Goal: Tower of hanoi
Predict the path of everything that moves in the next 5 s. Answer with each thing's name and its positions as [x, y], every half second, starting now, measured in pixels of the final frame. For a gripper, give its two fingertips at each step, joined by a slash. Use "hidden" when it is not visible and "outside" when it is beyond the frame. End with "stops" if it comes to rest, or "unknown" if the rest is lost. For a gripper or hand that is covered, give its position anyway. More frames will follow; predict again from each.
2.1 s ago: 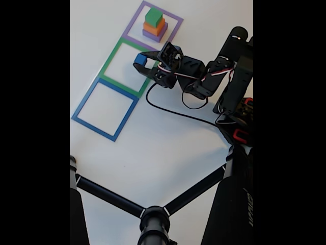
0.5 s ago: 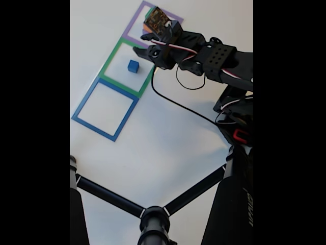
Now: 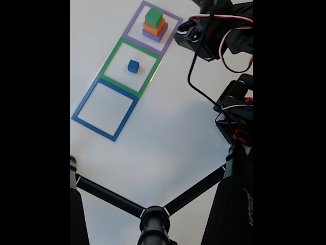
black robot gripper: [174, 35]/[178, 29] [208, 25]/[213, 19] [205, 14]/[217, 6] [181, 15]/[200, 2] [158, 21]/[181, 4] [144, 26]/[170, 5] [143, 30]/[167, 9] [138, 30]/[161, 10] [140, 26]/[158, 10] [143, 22]/[158, 10] [144, 22]/[157, 11]

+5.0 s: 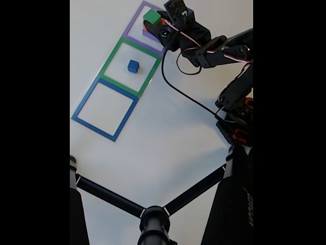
green cube: [152, 17] [150, 7] [162, 25] [153, 43] [140, 64] [122, 81] [109, 92] [111, 99] [111, 102] [112, 105] [112, 105]
black robot gripper: [144, 22]/[157, 11] [142, 13]/[155, 2] [155, 36]/[169, 16] [147, 56]/[158, 33] [135, 75]/[144, 53] [118, 90]/[124, 70] [105, 100]/[109, 82] [107, 107]/[111, 89] [108, 113]/[110, 91] [108, 120]/[110, 94] [118, 77]/[120, 65]

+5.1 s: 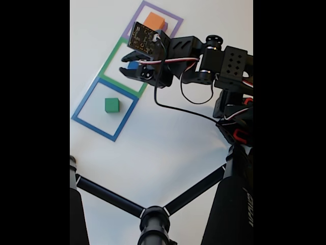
black robot gripper: [120, 69]/[122, 60] [153, 49]/[157, 39] [172, 36]/[179, 24] [138, 50]/[150, 30] [120, 64]/[135, 39] [125, 74]/[138, 50] [124, 77]/[137, 53] [123, 78]/[134, 56] [123, 75]/[133, 57] [128, 70]/[134, 60] [129, 69]/[135, 58]

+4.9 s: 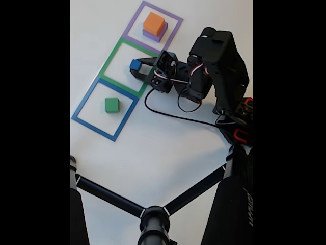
small blue cube: [135, 65] [131, 55] [143, 45] [186, 59] [151, 68] [118, 82] [112, 89] [111, 94] [110, 99] [110, 102] [111, 103]
black robot gripper: [130, 70]/[137, 60] [126, 61]/[133, 50] [138, 54]/[146, 38] [180, 70]/[185, 49] [146, 78]/[150, 59] [114, 89]/[118, 74] [108, 95]/[112, 82] [107, 101]/[110, 87] [106, 106]/[109, 93] [106, 113]/[108, 95] [103, 118]/[105, 94]

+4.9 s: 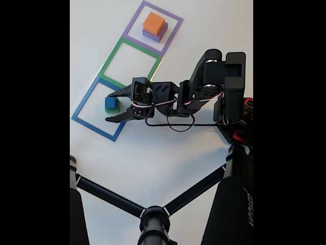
black robot gripper: [105, 119]/[108, 95] [115, 86]/[116, 72] [165, 43]/[168, 36] [207, 20]/[212, 14] [204, 15]/[218, 4] [167, 22]/[195, 3] [150, 26]/[179, 3] [144, 33]/[172, 9] [139, 38]/[165, 13] [140, 34]/[160, 15] [142, 29]/[157, 16]

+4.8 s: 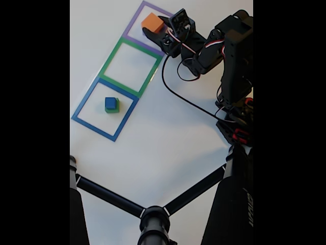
orange block: [153, 24] [150, 24] [158, 18] [177, 31] [175, 40] [153, 50] [142, 60] [140, 62] [135, 64] stops
black robot gripper: [143, 29]/[158, 16] [141, 29]/[156, 16] [150, 26]/[166, 9] [168, 42]/[184, 18] [166, 52]/[180, 26] [146, 61]/[158, 38] [134, 68]/[146, 50] [132, 70]/[143, 53] [127, 72]/[137, 54] [126, 73]/[137, 52] [129, 58]/[140, 40]

